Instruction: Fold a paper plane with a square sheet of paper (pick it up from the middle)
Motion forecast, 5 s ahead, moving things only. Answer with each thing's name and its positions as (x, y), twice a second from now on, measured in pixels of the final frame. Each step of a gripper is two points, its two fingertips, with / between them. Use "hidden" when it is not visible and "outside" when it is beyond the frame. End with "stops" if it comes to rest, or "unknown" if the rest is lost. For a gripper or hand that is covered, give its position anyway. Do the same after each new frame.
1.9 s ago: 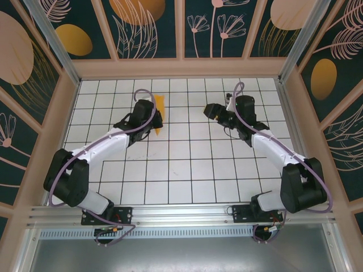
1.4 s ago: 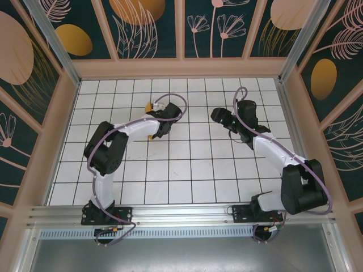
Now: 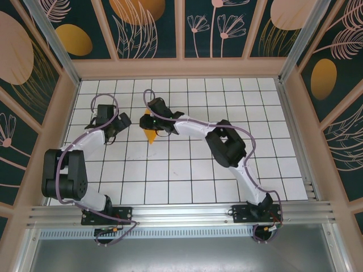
orange folded paper: (150, 123) (160, 128) (171, 131) (177, 132) (178, 132) (179, 133) (179, 132) (179, 132) (180, 132) (180, 130) (180, 128)
robot's left gripper: (109, 131)/(125, 120) (111, 129)/(126, 118) (119, 126)/(133, 116) (129, 130)/(142, 120) (143, 133)/(154, 125) (157, 140)/(166, 132) (167, 142)/(173, 136) (170, 139)/(174, 135) (173, 135)/(174, 134) (174, 135)/(174, 134) (174, 132)/(174, 132)
robot's right gripper: (142, 123)/(146, 124) (150, 130)/(153, 130) (173, 138)/(177, 136) (174, 133)/(177, 133) (179, 133)/(182, 133) (183, 135)/(185, 136) (183, 135)/(185, 135) (183, 135)/(186, 135) (183, 133)/(188, 135) (184, 133)/(193, 131) (178, 144)/(185, 138)

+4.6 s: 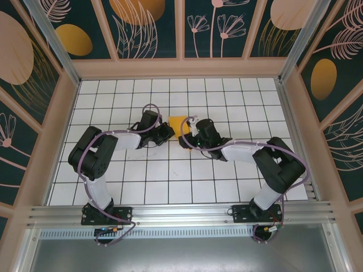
robot's left gripper: (174, 134)/(174, 134) (174, 132)/(174, 132) (174, 133)/(174, 132) (173, 132)/(176, 130) (164, 122)/(172, 115) (162, 127)/(170, 120) (169, 130)/(174, 126) (172, 130)/(177, 127) (174, 132)/(179, 129) (178, 132)/(182, 129) (178, 130)/(182, 127)
robot's right gripper: (181, 137)/(190, 134) (178, 143)/(185, 137) (178, 141)/(184, 135) (179, 137)/(180, 136) (181, 136)/(181, 136) (182, 135)/(182, 135) (183, 136)/(183, 136) (187, 136)/(187, 136) stops

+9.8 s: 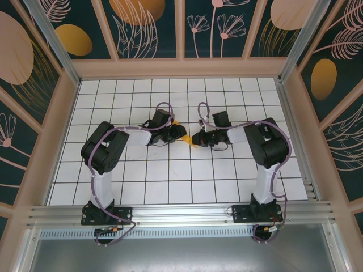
robot's left gripper: (180, 136)/(185, 133) (180, 136)/(185, 133) (180, 136)/(185, 133) (180, 136)/(185, 133) (180, 136)/(185, 133) (180, 135)/(184, 133) (180, 135)/(185, 133) (180, 135)/(184, 133) (180, 135)/(185, 132) (174, 128)/(179, 126) (173, 128)/(178, 126)

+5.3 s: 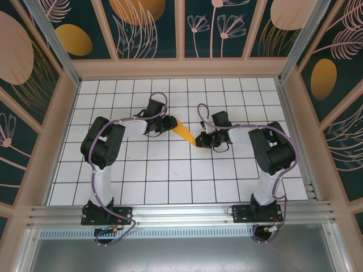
robot's left gripper: (170, 126)/(175, 124) (160, 116)/(166, 114) (182, 127)/(185, 125) (182, 130)/(185, 129) stops
robot's right gripper: (196, 145)/(196, 145) (196, 145)/(196, 145) (196, 145)/(196, 145) (196, 144)/(196, 144) (191, 140)/(191, 140) (187, 141)/(187, 141) (186, 140)/(186, 140) (189, 138)/(189, 138) (187, 138)/(187, 138) (188, 140)/(188, 140) (194, 144)/(194, 144)

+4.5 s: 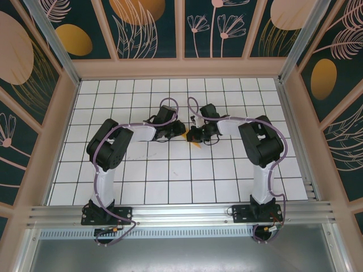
robot's left gripper: (181, 130)/(183, 130) (181, 130)/(183, 130) (181, 131)/(184, 130) (182, 130)/(184, 130) (182, 130)/(184, 130) (184, 126)/(187, 125) (188, 134)/(190, 133) (187, 135)/(189, 134) (181, 131)/(183, 130) (173, 125)/(174, 124) (167, 122)/(169, 120)
robot's right gripper: (188, 140)/(188, 140) (194, 144)/(194, 144) (200, 148)/(200, 148) (198, 143)/(198, 143) (191, 141)/(191, 141) stops

